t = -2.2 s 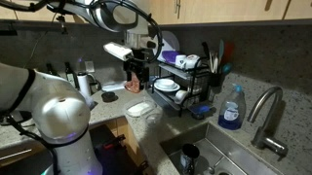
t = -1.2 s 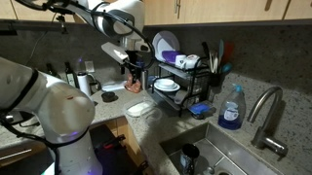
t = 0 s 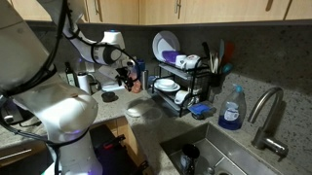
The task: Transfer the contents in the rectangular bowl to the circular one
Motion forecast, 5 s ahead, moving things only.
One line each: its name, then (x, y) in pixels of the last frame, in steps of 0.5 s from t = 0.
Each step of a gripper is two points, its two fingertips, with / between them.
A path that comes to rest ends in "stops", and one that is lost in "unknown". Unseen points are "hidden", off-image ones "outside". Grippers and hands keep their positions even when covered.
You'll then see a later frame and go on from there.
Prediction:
gripper: (130, 90)/(121, 85) (132, 93)/(123, 88) (130, 92)/(123, 87) (131, 92)/(127, 86) (136, 96)/(133, 90) (138, 99)/(135, 94) (140, 101)/(137, 97) (139, 102)/(138, 100) (139, 101)/(139, 100) (138, 99)/(138, 99) (138, 96)/(138, 96)

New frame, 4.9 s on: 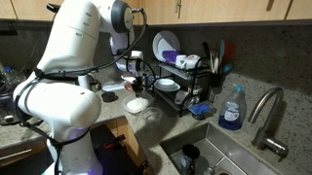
clear rectangular plastic bowl: (137, 103) (139, 98) (140, 93) (142, 91) (144, 92) (147, 92) (150, 92) (153, 91) (156, 91) (157, 91) (159, 89)
white granular contents: (137, 104) (139, 100) (140, 95) (142, 94) (145, 94) (147, 95) (149, 96) (151, 97) (153, 98) (154, 98) (155, 98)
gripper: (138, 97)/(137, 96) (139, 92)/(139, 92) (141, 86)/(141, 86) (144, 83)/(143, 83) (147, 83)/(147, 83) (151, 81)/(150, 80) (153, 79)/(153, 79) (155, 81)/(155, 80) (158, 81)/(158, 80) (159, 80)/(159, 79) (160, 77)/(159, 76)

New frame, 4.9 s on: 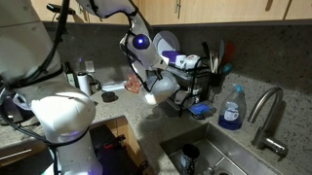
clear rectangular plastic bowl: (158, 89) (159, 89) (158, 93) (157, 94) (154, 94) (154, 94) (156, 94) (156, 95) (157, 95) (159, 95) (161, 94)
white granular contents: (155, 98) (157, 99) (155, 102) (154, 103) (152, 103) (152, 104) (154, 105) (154, 105) (155, 106) (156, 106) (158, 105)
gripper: (160, 77)/(159, 77) (160, 77)/(160, 76) (158, 81)/(158, 80) (158, 81)/(158, 80) (155, 79)/(155, 79) (155, 80)/(155, 80) (157, 82)/(157, 81) (158, 82)/(157, 81) (159, 83)/(159, 83) (162, 83)/(162, 82) (165, 81)/(165, 81)

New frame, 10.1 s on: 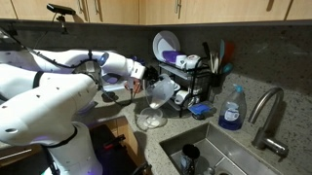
clear rectangular plastic bowl: (159, 91) (160, 90) (160, 90) (160, 89) (161, 90) (161, 91) (161, 92) (161, 91) (162, 89) (164, 88) (165, 87)
white granular contents: (154, 112) (154, 113) (153, 115) (153, 117) (153, 118) stops
gripper: (162, 79)/(162, 78) (162, 79)/(162, 79) (162, 78)/(162, 77) (163, 77)/(163, 76) (163, 77)/(163, 77) (163, 79)/(163, 79) (163, 80)/(163, 80) (164, 79)/(163, 79) (164, 77)/(164, 76) (166, 74)/(166, 73) (166, 73)/(166, 72)

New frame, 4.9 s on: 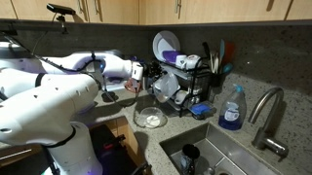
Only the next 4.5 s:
clear rectangular plastic bowl: (165, 87) (165, 87) (166, 87) (166, 88) (164, 88) (161, 88) (159, 88) stops
gripper: (166, 73)/(166, 72) (167, 73)/(166, 72) (168, 74)/(167, 73) (167, 75)/(167, 75) (166, 76)/(166, 75) (163, 75)/(163, 75) (160, 74)/(160, 73) stops

